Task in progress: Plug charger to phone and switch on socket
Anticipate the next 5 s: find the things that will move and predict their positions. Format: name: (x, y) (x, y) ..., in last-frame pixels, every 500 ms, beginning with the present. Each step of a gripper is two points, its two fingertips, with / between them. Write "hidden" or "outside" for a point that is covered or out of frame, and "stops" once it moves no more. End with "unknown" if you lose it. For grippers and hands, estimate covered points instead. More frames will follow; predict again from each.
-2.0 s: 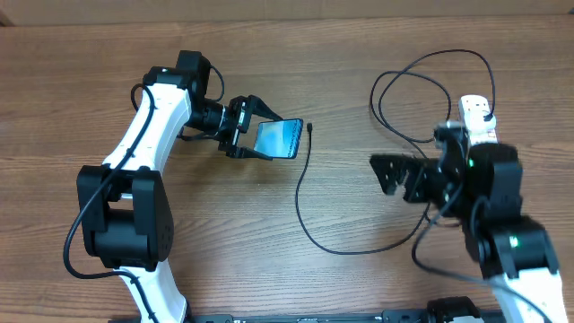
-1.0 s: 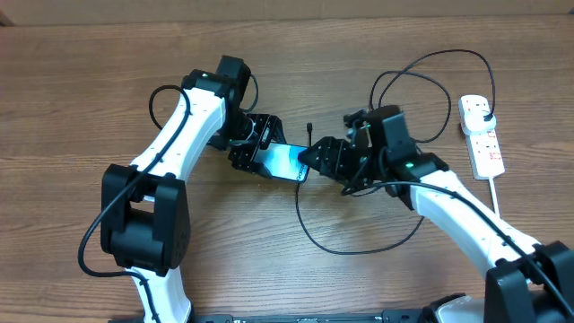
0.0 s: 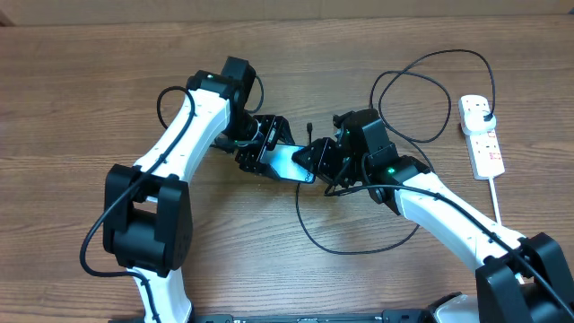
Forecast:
blue-screen smartphone: (287, 162) (288, 163) (289, 163) (291, 161) (329, 149) (369, 107) (359, 92) (349, 77) (340, 62) (333, 63) (326, 63)
robot's left gripper: (281, 176)/(292, 147) (284, 177)/(295, 148) (284, 177)/(295, 148) (283, 183)/(297, 143) (294, 162)/(315, 123) (318, 119)/(337, 85) (334, 79)/(345, 42) (334, 70)/(339, 34) (335, 57)/(336, 51) (336, 54)/(336, 53) (335, 53)/(335, 52)
robot's right gripper: (296, 157)/(305, 163) (297, 159)/(302, 162) (299, 159)/(300, 160) (302, 157)/(302, 157) (342, 146)/(342, 146) (382, 107)/(382, 107) (394, 73)/(394, 73) (346, 78)/(346, 78) (349, 71)/(349, 71) (349, 70)/(349, 71) (350, 62)/(347, 85)

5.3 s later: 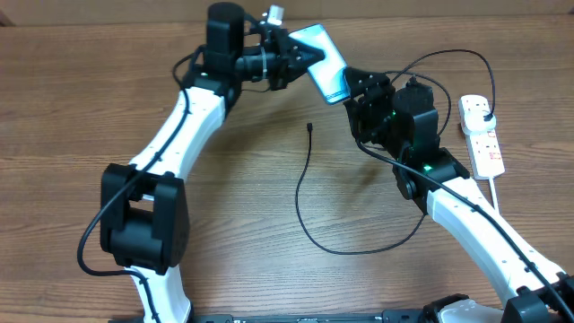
blue-screen smartphone: (322, 64) (265, 81) (257, 82) (257, 82) (257, 82) (257, 82) (257, 82) (257, 82) (260, 82) (278, 90) (287, 89)
robot's left gripper: (315, 57)/(315, 56) (264, 73)/(264, 72) (258, 72)/(258, 72) (257, 72)/(257, 72) (257, 72)/(257, 72) (257, 72)/(257, 72) (257, 72)/(257, 72) (257, 72)/(257, 72) (259, 73)/(259, 73) (280, 81)/(280, 80) (292, 80)/(292, 80)
robot's right gripper: (349, 76)/(352, 104) (344, 108)/(360, 128) (320, 119)/(335, 132) (308, 126)/(320, 134) (308, 130)/(314, 134) (308, 132)/(311, 134) (312, 132)/(312, 132) (327, 98)/(327, 98) (348, 116)/(348, 116) (308, 157)/(308, 157) (308, 152)/(308, 152)

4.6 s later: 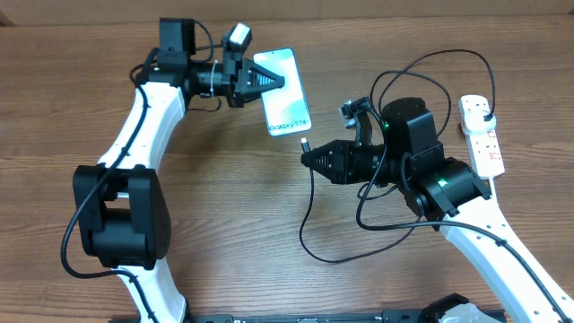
blue-screen smartphone: (283, 92) (288, 89) (294, 86) (298, 86) (299, 86) (299, 85) stops
robot's left gripper: (285, 83)/(285, 82) (292, 79)/(292, 79) (293, 75)/(293, 75) (300, 76)/(300, 76) (300, 76)/(300, 76) (300, 74)/(300, 74) stops
robot's right gripper: (307, 158)/(307, 158) (308, 151)/(308, 151) (308, 148)/(308, 148) (308, 148)/(308, 148) (308, 147)/(308, 147) (308, 146)/(308, 146) (307, 144)/(308, 144) stops

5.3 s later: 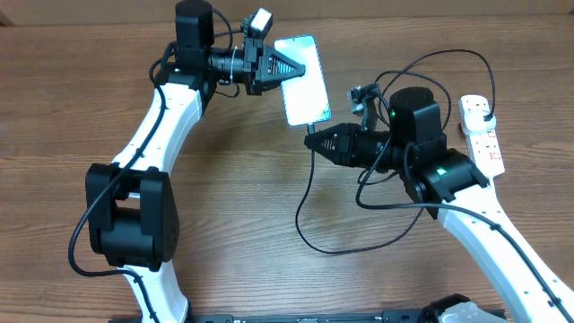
blue-screen smartphone: (302, 80) (301, 77) (303, 75) (305, 75) (309, 80) (303, 90) (281, 102) (265, 133) (247, 127) (251, 131) (257, 144)
black charger cable: (400, 144) (400, 143) (401, 143) (401, 143) (401, 144) (399, 147) (395, 151) (390, 160) (378, 160) (378, 161) (380, 165)
robot's left gripper: (305, 71)/(305, 71) (302, 69)/(302, 68) (304, 68)/(304, 68) (308, 68)/(308, 68) (308, 69)/(308, 69) (307, 76)/(307, 76) (281, 97)/(281, 97) (265, 135)/(265, 135) (248, 119)/(248, 119) (254, 125)/(254, 125) (260, 137)/(260, 137)
robot's right gripper: (310, 139)/(310, 139) (308, 136)/(308, 136) (312, 134)/(312, 134) (315, 134)/(315, 134) (315, 134)/(316, 134) (316, 129)/(328, 130) (320, 130)/(338, 133) (322, 133)/(341, 137) (323, 133)/(342, 138) (325, 140)/(345, 145) (326, 141)/(346, 146)

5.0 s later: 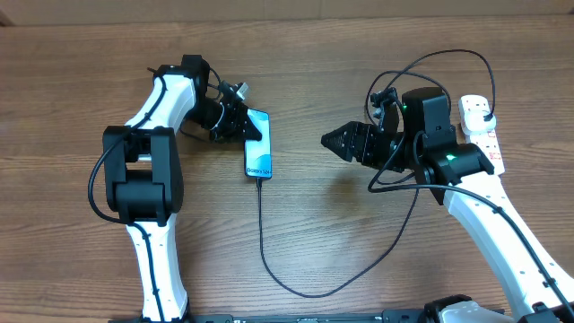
robot's left gripper: (260, 137)/(260, 137) (254, 140)/(258, 138) (250, 142)/(257, 140) (247, 146)/(253, 144) (239, 112)/(247, 111) (207, 90)/(239, 92) (191, 90)/(237, 92) stops
robot's right gripper: (326, 141)/(346, 146) (326, 142)/(347, 147) (326, 143)/(347, 148) (327, 143)/(348, 148) (334, 152)/(348, 155) (384, 151)/(384, 151) (485, 134)/(485, 134) (514, 139)/(514, 139) (513, 134)/(513, 134) (503, 135)/(503, 135) (501, 135)/(501, 135)

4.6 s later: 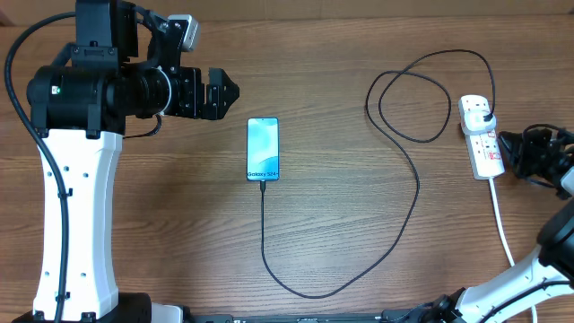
robot's right gripper: (501, 136)/(501, 136) (500, 135)/(500, 135) (494, 133)/(494, 133) (494, 132)/(494, 132) (492, 132)/(492, 132) (492, 132)/(492, 132) (491, 132)/(491, 132) (476, 138)/(476, 138) (479, 138)/(479, 138) (540, 115)/(540, 115) (484, 72)/(484, 72)

